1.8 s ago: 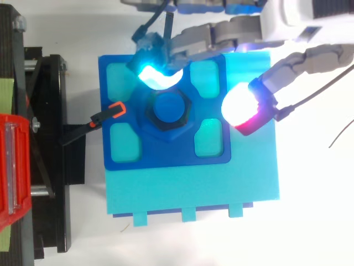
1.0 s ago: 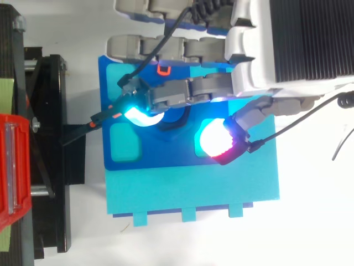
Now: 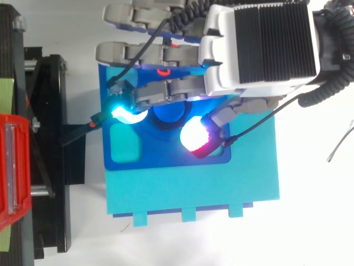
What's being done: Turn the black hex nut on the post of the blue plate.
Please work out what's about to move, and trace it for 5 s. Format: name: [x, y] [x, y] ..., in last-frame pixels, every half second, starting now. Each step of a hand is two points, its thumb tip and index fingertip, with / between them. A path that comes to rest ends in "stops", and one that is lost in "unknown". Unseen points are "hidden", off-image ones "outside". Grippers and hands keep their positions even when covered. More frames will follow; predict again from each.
robot hand: [188, 144]/[122, 117] [184, 146]/[119, 117] [183, 145]/[120, 116] [185, 143]/[122, 115] [187, 141]/[123, 114] [188, 140]/[125, 113] [191, 139]/[127, 111] [195, 134]/[129, 107] [200, 127]/[131, 100] [206, 123]/[135, 93] [212, 120]/[140, 89]

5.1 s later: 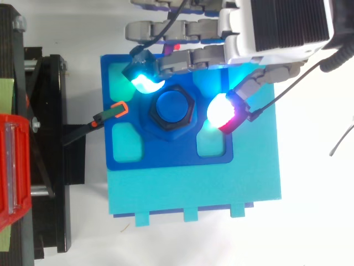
robot hand: [213, 120]/[141, 88] [215, 111]/[146, 75] [217, 102]/[151, 62] [211, 114]/[140, 76] [194, 138]/[124, 107] [189, 145]/[120, 116] [186, 147]/[119, 119] [189, 144]/[122, 114] [190, 141]/[123, 110] stops

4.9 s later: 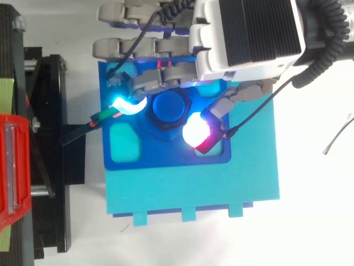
robot hand: [190, 140]/[124, 109] [188, 142]/[126, 108] [189, 140]/[128, 103] [190, 138]/[129, 99] [191, 136]/[131, 94] [192, 134]/[133, 90] [192, 135]/[132, 91] [191, 137]/[132, 92] [191, 138]/[132, 92] [191, 137]/[130, 93] [191, 134]/[126, 95]

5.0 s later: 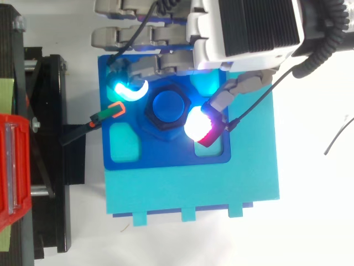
robot hand: [191, 134]/[126, 95] [206, 130]/[138, 96] [233, 121]/[166, 87] [293, 118]/[228, 72] [321, 152]/[261, 94] [330, 164]/[266, 105] [345, 168]/[271, 114] [353, 177]/[276, 118] [353, 175]/[271, 113] [353, 173]/[265, 108] [353, 172]/[262, 105]

